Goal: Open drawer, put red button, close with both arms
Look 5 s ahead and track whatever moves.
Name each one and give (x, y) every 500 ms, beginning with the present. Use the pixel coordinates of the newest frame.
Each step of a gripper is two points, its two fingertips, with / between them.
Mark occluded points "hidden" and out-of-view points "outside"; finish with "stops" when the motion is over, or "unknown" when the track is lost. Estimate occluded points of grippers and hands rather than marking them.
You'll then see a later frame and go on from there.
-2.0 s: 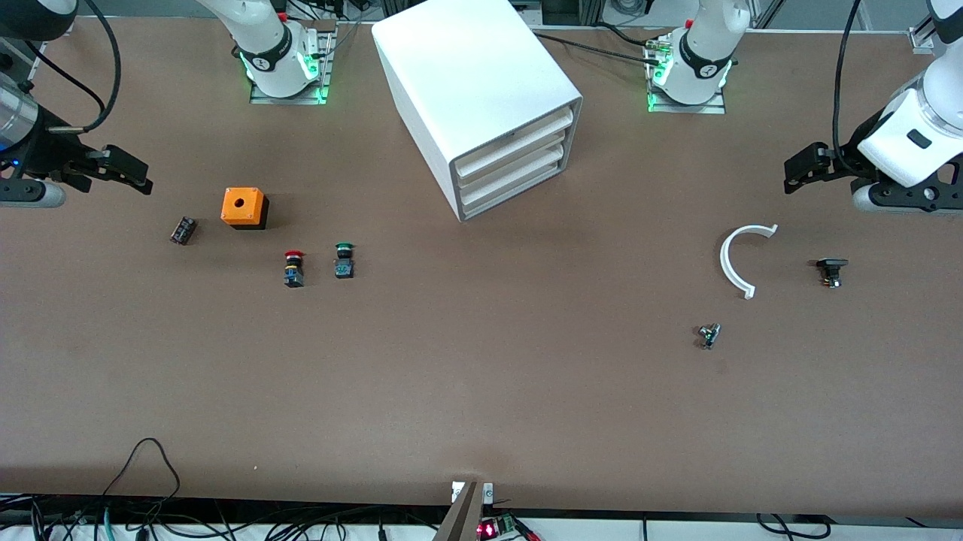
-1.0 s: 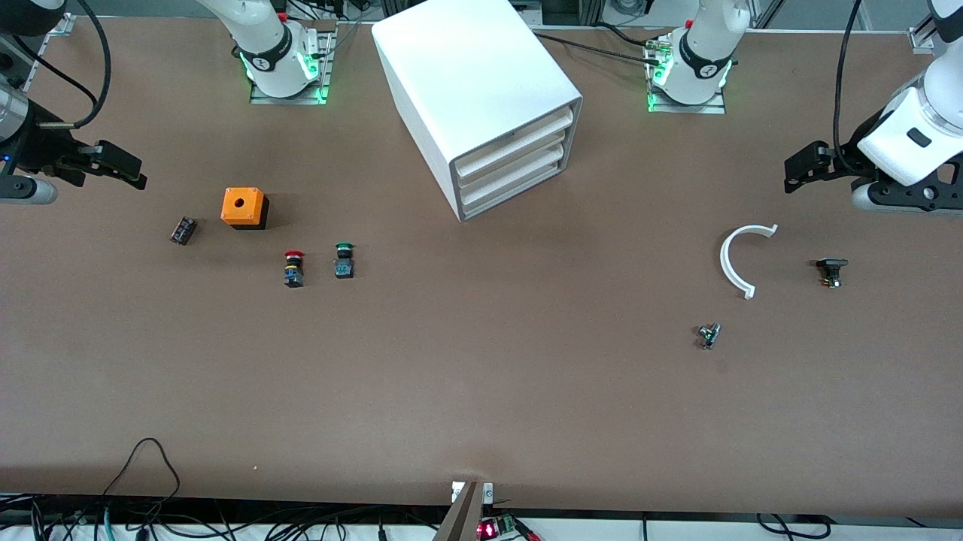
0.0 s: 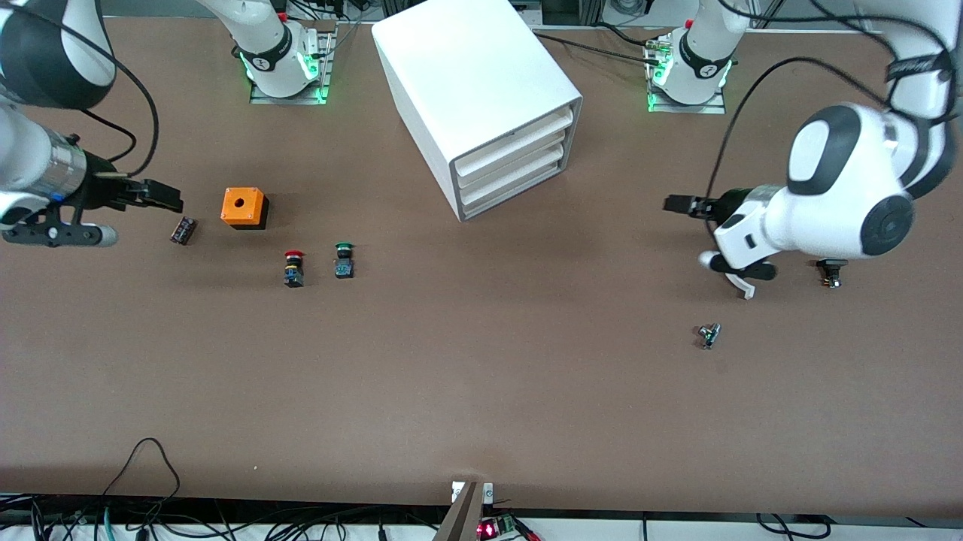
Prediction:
red push button: (293, 269) (293, 269) (293, 269) (293, 269) (293, 269) (293, 269) (293, 269) (302, 271) (314, 273) (326, 276) (391, 255)
white cabinet drawer: (492, 134) (492, 134) (492, 134) (492, 134) (492, 134) (492, 134) (492, 134) (501, 146) (512, 163) (524, 179) (528, 185)
robot's left gripper: (664, 204)/(704, 213) (568, 182)/(595, 188) (523, 164)/(551, 172) (518, 157)/(545, 165) (516, 153)/(542, 162) (517, 154)/(527, 158) (518, 154)/(527, 158) (545, 191)/(553, 194) (560, 223)/(582, 227) (649, 259)/(682, 269) (756, 219)/(808, 233)
robot's right gripper: (128, 206)/(179, 208) (182, 246)/(229, 245) (229, 274)/(273, 271) (250, 282)/(291, 279) (259, 282)/(298, 279) (268, 281)/(307, 277) (273, 278)/(308, 274) (290, 276)/(303, 275) (283, 287)/(297, 284) (297, 290)/(314, 283) (384, 266)/(397, 251)

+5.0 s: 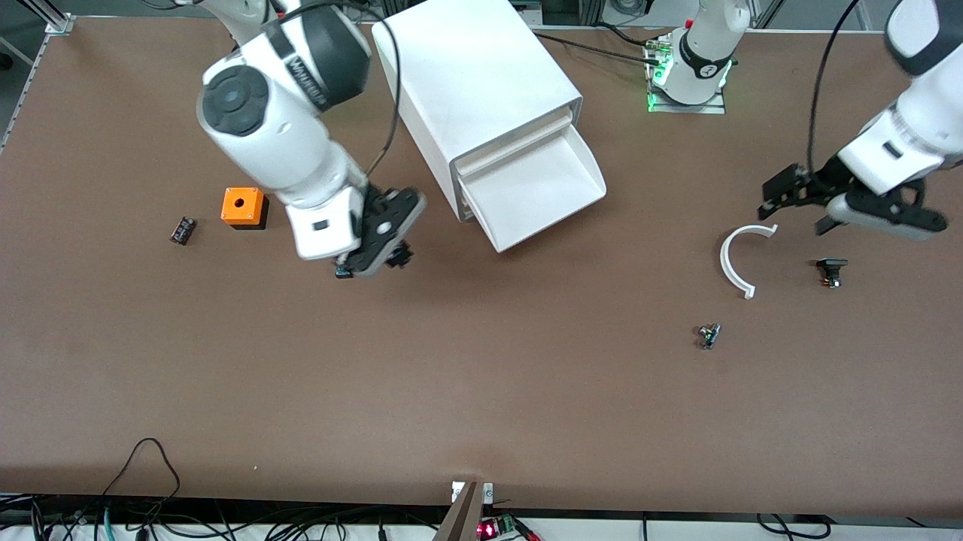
red push button: (397, 252) (495, 208) (525, 189) (529, 189) (531, 190) (532, 191) (530, 191) (530, 191) (528, 188) (522, 179) hidden
white cabinet drawer: (528, 185) (528, 185) (528, 185) (528, 185) (528, 185) (528, 185) (528, 185) (528, 185) (526, 182) (519, 172) (499, 143)
robot's left gripper: (763, 215)/(816, 229) (803, 189)/(862, 199) (810, 202)/(870, 211) (817, 212)/(880, 222) (818, 213)/(881, 223) (818, 218)/(882, 229) (795, 218)/(858, 228) (659, 264)/(707, 261) (603, 269)/(645, 264) (560, 231)/(601, 232) (529, 193)/(568, 200)
robot's right gripper: (392, 263)/(404, 247) (505, 217)/(506, 200) (539, 195)/(534, 180) (530, 202)/(523, 189) (536, 201)/(530, 188) (546, 197)/(537, 175) (533, 210)/(534, 169) (429, 259)/(471, 229) (308, 240)/(364, 244) (177, 246)/(235, 264) (97, 242)/(154, 252)

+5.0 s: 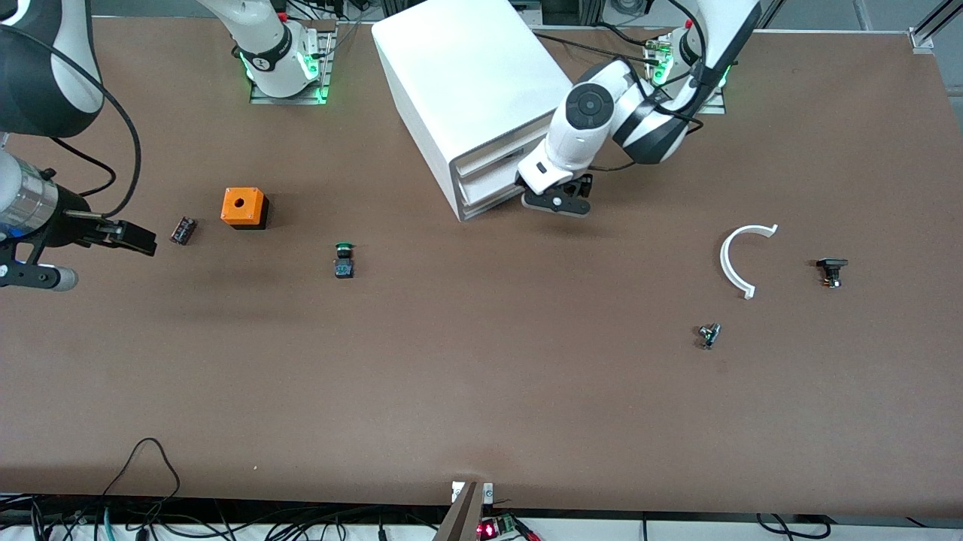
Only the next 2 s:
robot's left gripper: (527, 191)/(566, 198) (526, 190)/(566, 197) (665, 258)/(713, 255) (769, 203)/(829, 208) (776, 191)/(836, 197)
robot's right gripper: (95, 242)/(152, 251) (96, 237)/(152, 242) (96, 219)/(152, 223) stops

